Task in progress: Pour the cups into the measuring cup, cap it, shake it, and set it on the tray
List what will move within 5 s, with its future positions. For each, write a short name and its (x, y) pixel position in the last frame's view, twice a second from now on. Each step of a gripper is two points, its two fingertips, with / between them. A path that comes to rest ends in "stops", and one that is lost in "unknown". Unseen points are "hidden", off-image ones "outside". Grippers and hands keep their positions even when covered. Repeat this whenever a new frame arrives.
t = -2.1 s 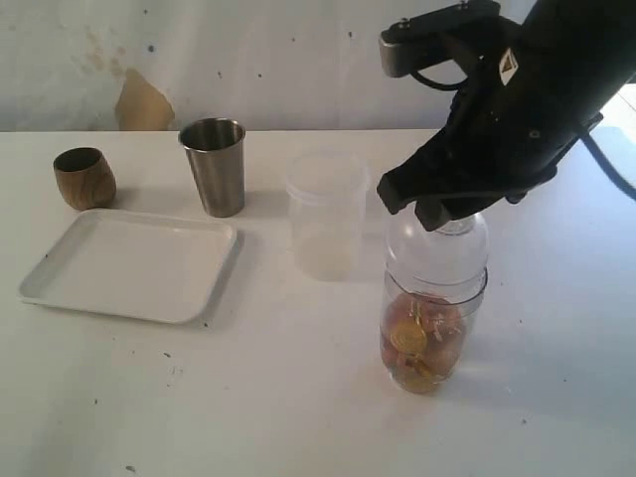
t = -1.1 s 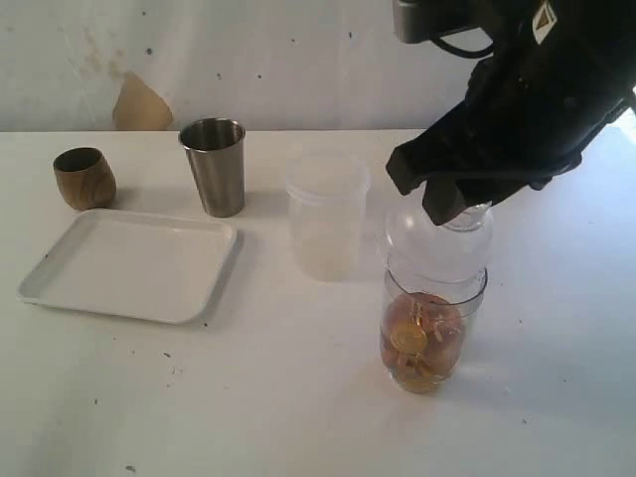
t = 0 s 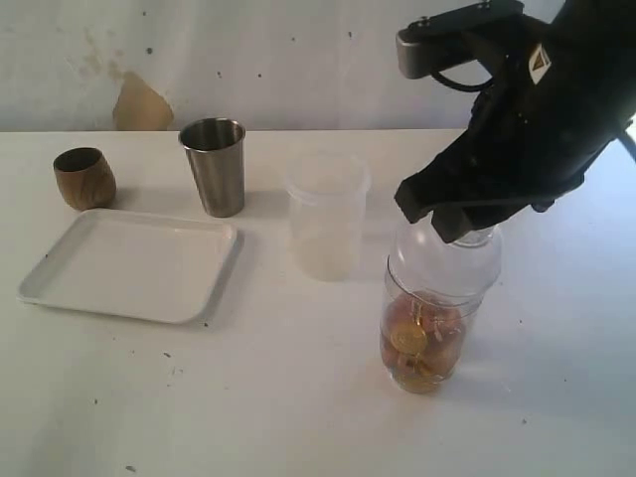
robot's right gripper: (440, 230)/(486, 211) (437, 234)/(482, 214) (432, 242)/(477, 223) (429, 246)/(474, 227) (427, 249)/(471, 229) (428, 244)/(472, 224) (423, 245)/(485, 215) (463, 147)/(464, 147) (439, 201)/(439, 201) (435, 181)/(435, 181) (437, 195)/(437, 195)

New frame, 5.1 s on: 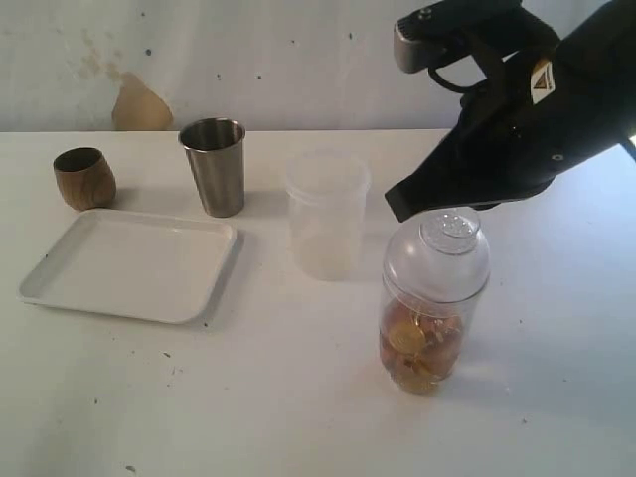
clear domed strainer lid: (436, 255) (433, 254) (433, 254) (432, 253) (430, 250) (429, 246) stops
clear measuring cup with coins and liquid: (427, 322) (423, 317) (423, 317) (423, 315) (421, 312) stops
robot's right gripper: (437, 194)/(437, 194) (444, 228)/(444, 228) (446, 233)/(446, 232) (445, 247)/(445, 247) (444, 241)/(444, 241) (436, 228)/(453, 216) (425, 184)/(443, 174) (420, 196)/(420, 196) (425, 215)/(425, 215) (417, 194)/(417, 194) (419, 200)/(419, 200)

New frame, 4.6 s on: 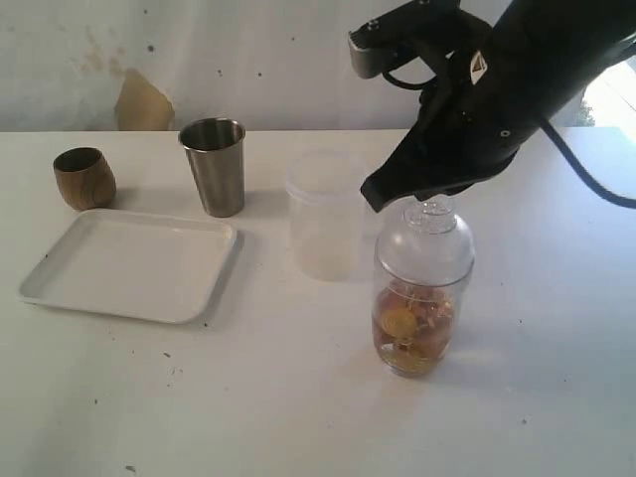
robot's right gripper: (415, 191)/(415, 191) (422, 203)/(422, 203) (436, 186)/(437, 186) (430, 212)/(430, 212) (425, 215)/(426, 215) (427, 214)/(427, 214) (406, 191)/(441, 167) (413, 103)/(482, 61) (377, 146)/(476, 85) (410, 267)/(509, 209) (436, 355)/(529, 302)

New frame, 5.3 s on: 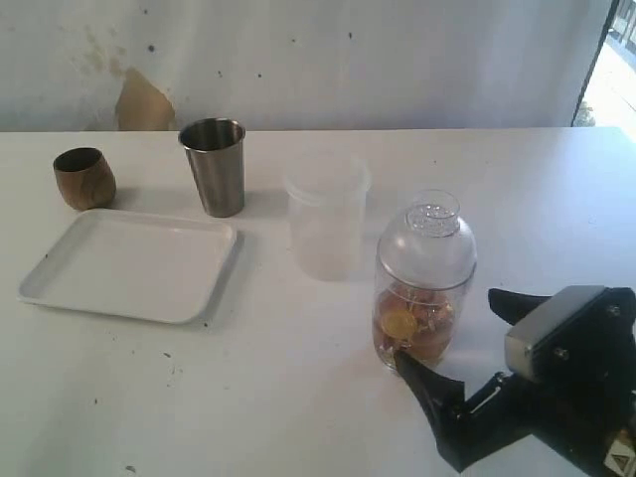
clear domed strainer lid: (427, 243) (424, 242) (416, 237) (414, 235) (411, 235) (408, 234) (407, 230) (434, 176) (468, 107) (484, 105) (490, 98)
clear measuring cup with coins and liquid: (419, 310) (417, 309) (409, 305) (407, 302) (405, 302) (403, 300) (401, 297) (421, 255) (450, 202) (465, 202) (467, 197)
robot's right gripper: (403, 358)/(490, 299) (367, 337)/(448, 296) (354, 303)/(436, 273) (351, 300)/(432, 270) (341, 304)/(420, 271) (321, 320)/(397, 278) (345, 302)/(411, 275) (397, 234)/(473, 220) (368, 205)/(445, 177) (403, 194)/(481, 176) (404, 190)/(482, 166)

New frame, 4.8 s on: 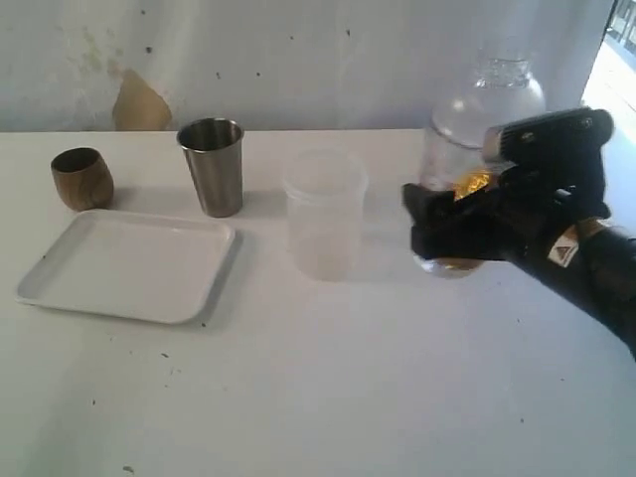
clear domed strainer lid: (490, 100) (491, 95) (481, 95) (477, 79) (450, 81) (421, 85) (392, 89) (382, 118) (388, 119) (390, 104) (391, 100)
clear measuring cup with coins and liquid: (464, 199) (471, 195) (459, 194) (463, 174) (459, 161) (455, 147) (451, 134) (455, 131) (463, 113) (468, 87) (469, 72)
robot's right gripper: (394, 196)/(470, 174) (399, 196)/(476, 170) (390, 192)/(466, 166) (402, 171)/(480, 144) (423, 146)/(491, 114) (405, 157)/(458, 115) (409, 143)/(448, 86) (419, 156)/(438, 90) (436, 139)/(445, 72) (443, 122)/(446, 54) (449, 103)/(446, 36)

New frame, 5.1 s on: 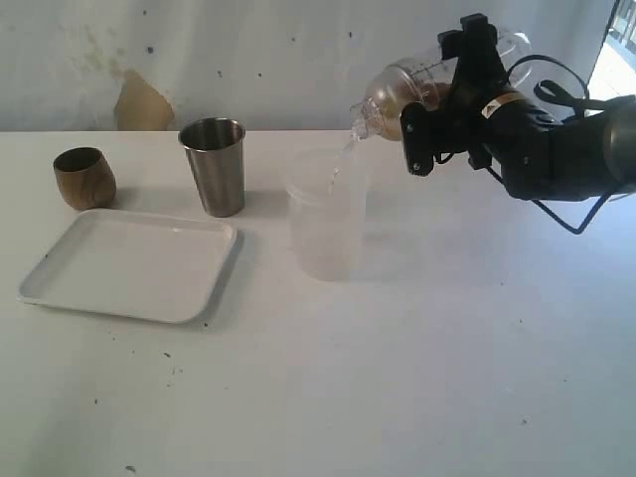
clear domed strainer lid: (392, 100) (390, 98) (388, 97) (389, 98) (384, 102) (381, 105) (380, 108) (371, 114) (359, 117) (353, 114) (348, 112)
clear measuring cup with coins and liquid: (469, 70) (467, 60) (465, 51) (465, 46) (458, 45) (454, 45) (450, 45) (439, 49) (423, 49) (414, 45) (405, 42)
robot's right gripper: (449, 103)/(445, 35) (448, 90)/(440, 23) (448, 83)/(438, 17) (450, 77)/(436, 14) (443, 72)/(424, 11) (443, 72)/(423, 11) (442, 71)/(421, 11) (422, 83)/(398, 24) (418, 81)/(389, 25) (406, 62)/(374, 10) (398, 56)/(364, 7)

